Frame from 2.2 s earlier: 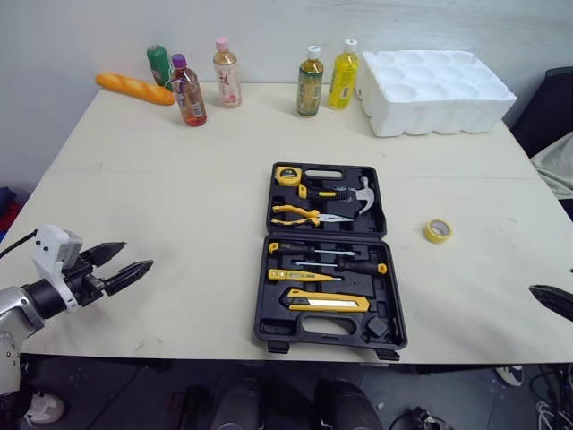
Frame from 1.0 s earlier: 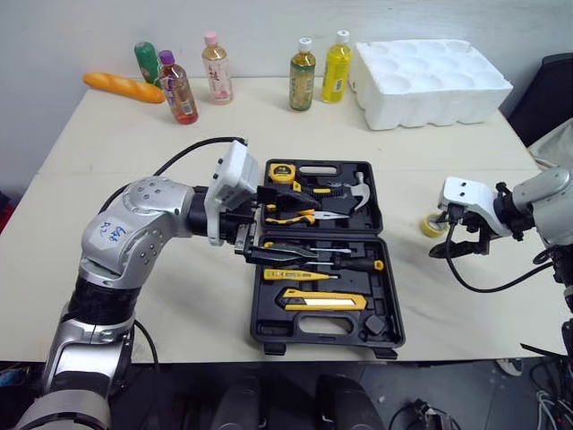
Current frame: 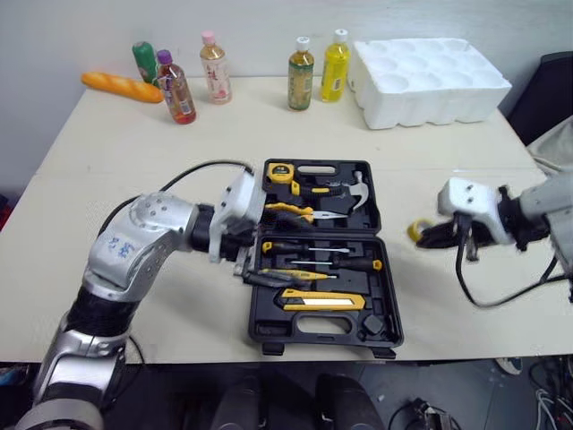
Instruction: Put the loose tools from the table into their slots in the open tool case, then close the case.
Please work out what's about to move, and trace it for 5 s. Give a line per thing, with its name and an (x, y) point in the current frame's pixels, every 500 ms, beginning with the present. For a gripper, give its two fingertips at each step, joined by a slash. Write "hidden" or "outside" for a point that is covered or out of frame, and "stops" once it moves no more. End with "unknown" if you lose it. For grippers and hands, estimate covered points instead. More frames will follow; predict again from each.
yellow tape roll: (421, 232) (393, 293) (381, 322) (381, 324) (380, 324) (378, 324) (378, 324) (382, 325) (384, 327) stops
left gripper: (315, 228)/(310, 285) (314, 260)/(303, 315) (313, 272)/(300, 327) (316, 270)/(303, 325) (318, 266)/(304, 320) (318, 266)/(304, 319) (304, 248)/(287, 295) (263, 238)/(260, 248) (260, 236)/(259, 240) (267, 236)/(266, 243) (271, 230)/(270, 238)
right gripper: (421, 231)/(415, 245) (391, 290)/(384, 313) (376, 313)/(372, 351) (364, 314)/(364, 321) (368, 321)/(369, 327) (368, 322)/(369, 328) (402, 280)/(402, 284) (401, 246)/(401, 250) (396, 239)/(396, 243) (389, 239)/(389, 244) (383, 234)/(383, 239)

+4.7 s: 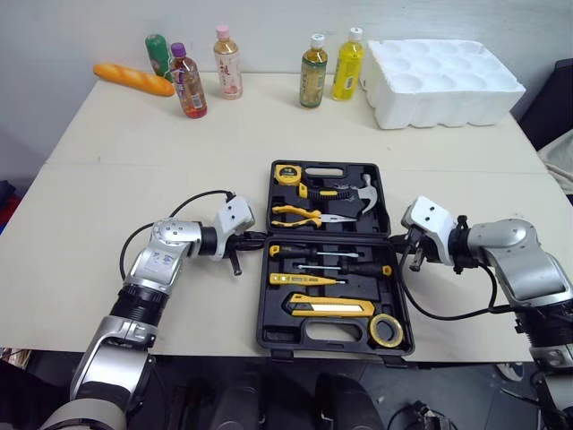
yellow tape roll: (386, 331) (386, 331) (386, 331) (387, 331) (392, 322) (393, 295) (382, 277) hidden hidden hidden hidden
black plastic tool case: (333, 262) (333, 262) (333, 262) (334, 262) (337, 252) (339, 218) (333, 208) (323, 255) (323, 255) (324, 254) (333, 252)
left gripper: (269, 236)/(269, 244) (273, 227)/(271, 234) (276, 218)/(273, 225) (279, 212)/(276, 219) (281, 207)/(279, 213) (276, 190)/(275, 196) (240, 196)/(243, 206) (169, 250)/(181, 271) (193, 226)/(199, 236) (257, 190)/(258, 194) (277, 198)/(277, 202)
right gripper: (387, 239)/(387, 244) (380, 230)/(380, 235) (374, 221)/(374, 226) (375, 215)/(375, 221) (382, 209)/(383, 215) (384, 188)/(384, 193) (412, 204)/(409, 219) (469, 294)/(461, 335) (433, 320)/(432, 343) (382, 326)/(382, 330) (385, 303)/(385, 307)

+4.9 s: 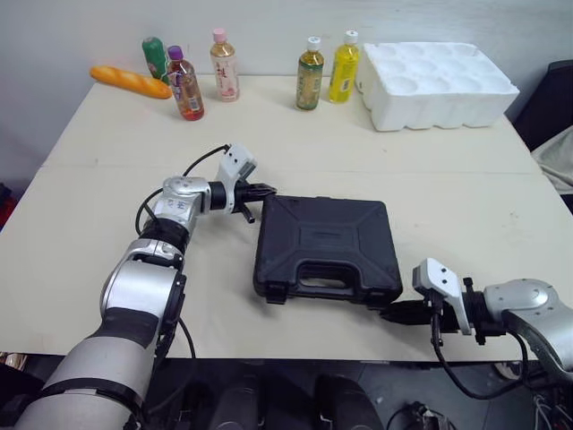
black plastic tool case: (327, 251) (357, 258) (361, 261) (361, 261) (362, 264) (354, 262) (353, 262) (358, 262) (353, 262) stops
left gripper: (276, 189)/(276, 193) (281, 235)/(280, 238) (308, 234)/(308, 238) (399, 222)/(398, 226) (407, 237)/(406, 241) (409, 240)/(407, 244) (407, 249)/(404, 253) (372, 252)/(369, 255) (368, 275)/(365, 278) (364, 297)/(361, 301) (247, 237)/(255, 262)
right gripper: (380, 311)/(380, 314) (406, 273)/(406, 278) (433, 270)/(433, 274) (442, 270)/(442, 274) (437, 262)/(437, 266) (431, 251)/(431, 255) (425, 258)/(425, 261) (423, 296)/(423, 299) (401, 306)/(401, 310) (379, 317)/(379, 320) (464, 276)/(451, 310)

